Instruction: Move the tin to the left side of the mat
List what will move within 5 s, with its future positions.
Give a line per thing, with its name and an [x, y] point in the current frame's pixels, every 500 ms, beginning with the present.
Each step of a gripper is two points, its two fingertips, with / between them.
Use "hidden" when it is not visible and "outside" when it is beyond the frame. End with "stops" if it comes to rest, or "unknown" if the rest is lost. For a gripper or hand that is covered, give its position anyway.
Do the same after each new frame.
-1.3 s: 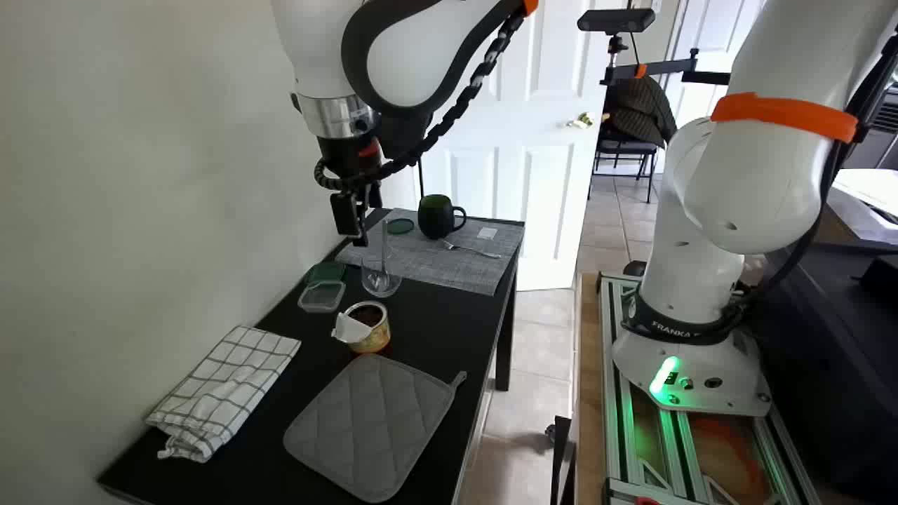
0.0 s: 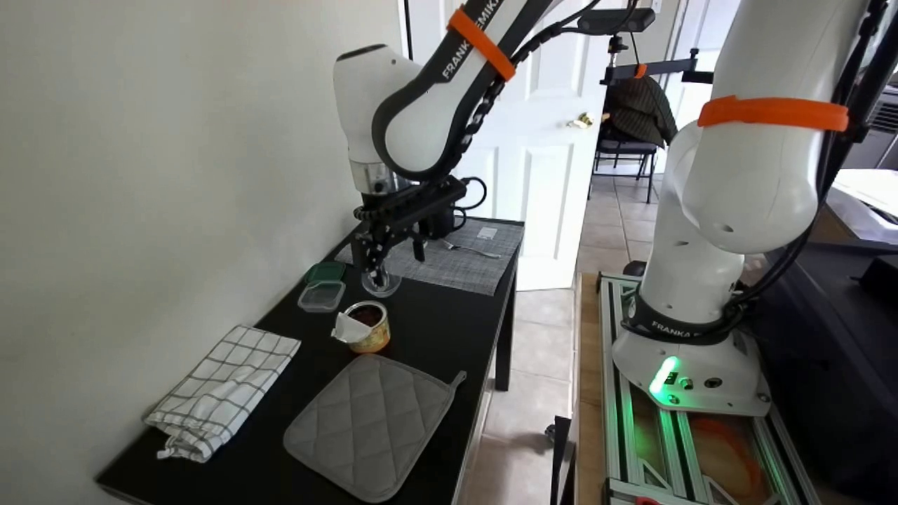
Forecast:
orange tin with peeled foil lid: [365, 328] [365, 328] [365, 328] [364, 328] [362, 327] [359, 327] [352, 328] [338, 337] [317, 357] [303, 366] [265, 398]
gripper: [418, 259]/[381, 283] [420, 271]/[382, 292] [411, 280]/[373, 295] [398, 298]/[378, 307] [390, 307]/[369, 317] [381, 312]/[376, 315] [376, 310]/[371, 312] [363, 309]/[358, 313] [334, 332]/[329, 337] [329, 334]/[324, 338] [282, 366]/[277, 372]

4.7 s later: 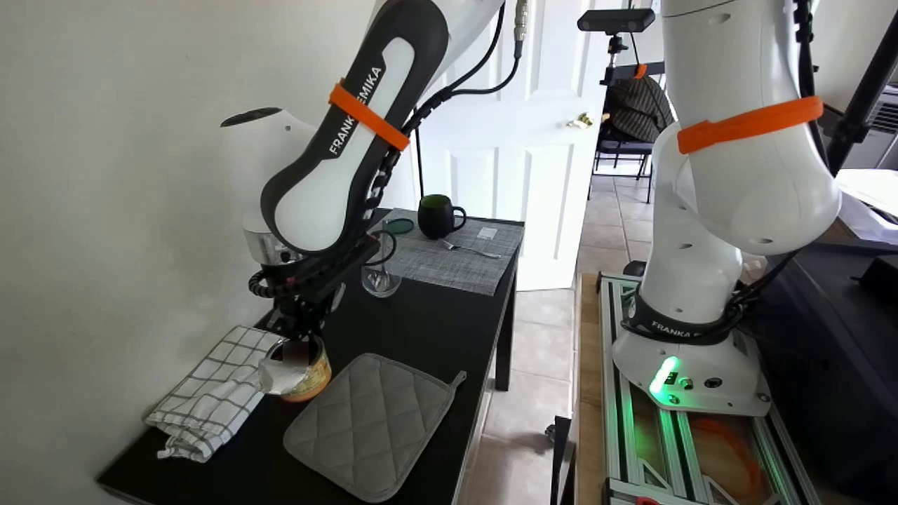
orange tin with peeled foil lid: [297, 370] [249, 412] [239, 427] [234, 440] [250, 456] [268, 469] [294, 452] [238, 452] [237, 463] stops
gripper: [317, 341]/[313, 346] [266, 376]/[262, 382] [256, 389]/[252, 395] [250, 404]/[247, 410] [246, 440]/[242, 448] [282, 425]/[279, 433] [304, 409]/[302, 417] [255, 408]/[251, 415] [255, 421]/[251, 429] [265, 412]/[256, 431] [260, 377]/[232, 424]

